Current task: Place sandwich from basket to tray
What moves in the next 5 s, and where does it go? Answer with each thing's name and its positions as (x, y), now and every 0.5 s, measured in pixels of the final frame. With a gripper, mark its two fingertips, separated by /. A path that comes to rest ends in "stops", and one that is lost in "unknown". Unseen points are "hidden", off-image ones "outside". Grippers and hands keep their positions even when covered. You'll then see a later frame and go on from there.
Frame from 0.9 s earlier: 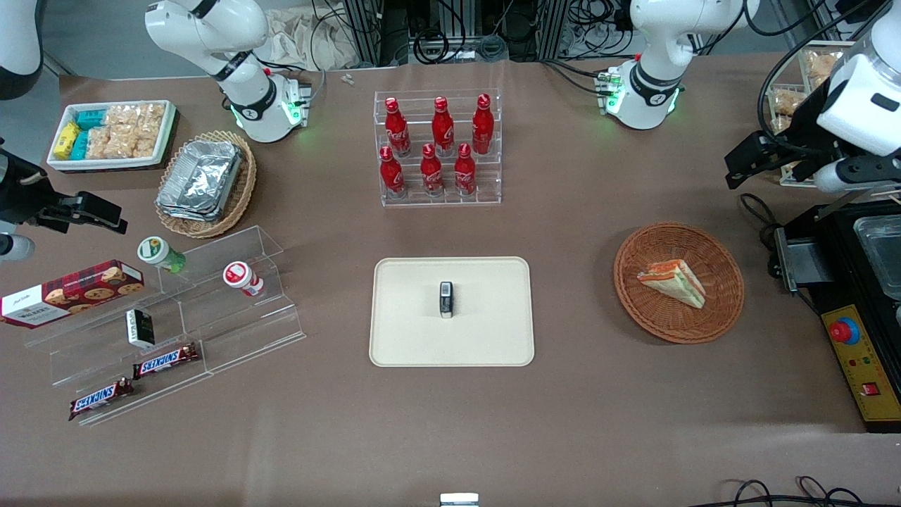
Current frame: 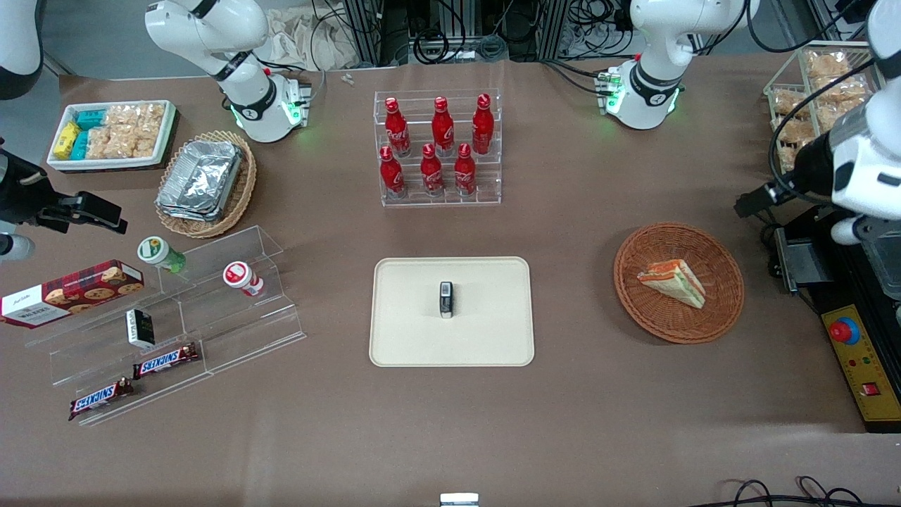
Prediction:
wrapped triangular sandwich: (674, 282) (674, 282) (674, 282) (678, 270) (682, 259) (670, 252) (565, 272) (523, 295) (513, 306) stops
right gripper: (736, 206)/(742, 215) (710, 259)/(719, 270) (674, 277)/(684, 289) (673, 263)/(685, 273) (672, 248)/(686, 258) (657, 238)/(673, 248) (553, 261)/(574, 265) (511, 288)/(534, 291) (506, 278)/(529, 284) (509, 239)/(533, 250) (576, 203)/(594, 219)

